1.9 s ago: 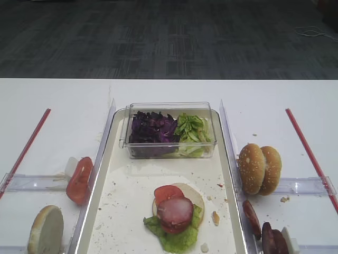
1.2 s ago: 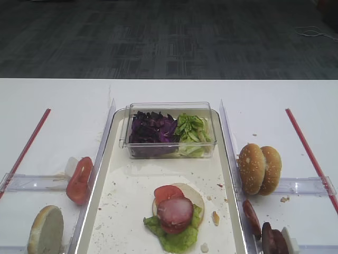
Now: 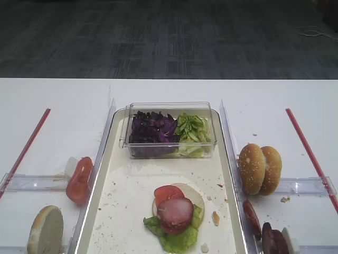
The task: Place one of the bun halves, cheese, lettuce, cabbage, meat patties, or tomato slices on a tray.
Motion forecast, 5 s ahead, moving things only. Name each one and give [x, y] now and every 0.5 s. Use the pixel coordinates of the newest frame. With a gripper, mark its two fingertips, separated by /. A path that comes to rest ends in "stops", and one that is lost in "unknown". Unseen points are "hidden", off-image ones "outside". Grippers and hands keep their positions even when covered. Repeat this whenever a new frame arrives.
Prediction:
sesame top bun: [252, 169] [252, 169] [252, 169] [252, 169] [252, 169] [252, 169] [252, 169] [252, 169] [250, 169] [250, 169] [250, 157]
robot's right gripper: outside outside outside [283, 147]/[308, 146] [239, 148]/[264, 146] [239, 146]/[265, 149] [244, 158]/[270, 159] [236, 163]/[261, 164] [241, 167]/[258, 167] [243, 167]/[256, 167] [244, 155]/[256, 155]

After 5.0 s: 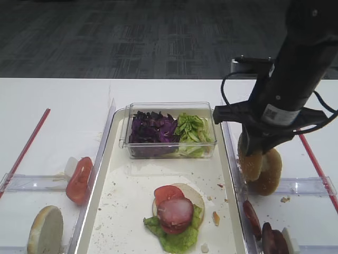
sesame top bun: [250, 156] [225, 157] [172, 142] [163, 154] [166, 173] [170, 192] [174, 198] [178, 202] [183, 205] [185, 207] [186, 209]
robot's right gripper: [244, 153]/[256, 153] [219, 152]/[231, 153] [163, 130]/[173, 135] [160, 139]/[170, 144] [169, 178]/[178, 182] [167, 187]/[177, 191] [170, 191]/[180, 195] [178, 198]/[189, 202] [177, 199]/[198, 205] [184, 204]/[207, 208] [184, 205]/[211, 209]

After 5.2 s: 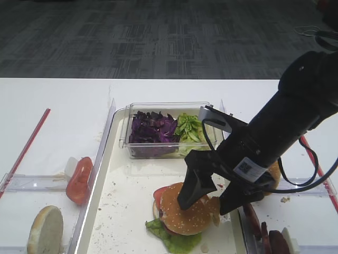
robot's right gripper: [184, 206]/[213, 210] [184, 205]/[216, 209] [184, 203]/[216, 207] [182, 184]/[215, 189] [194, 150]/[230, 154] [261, 143]/[305, 140] [292, 141]/outside outside outside outside outside

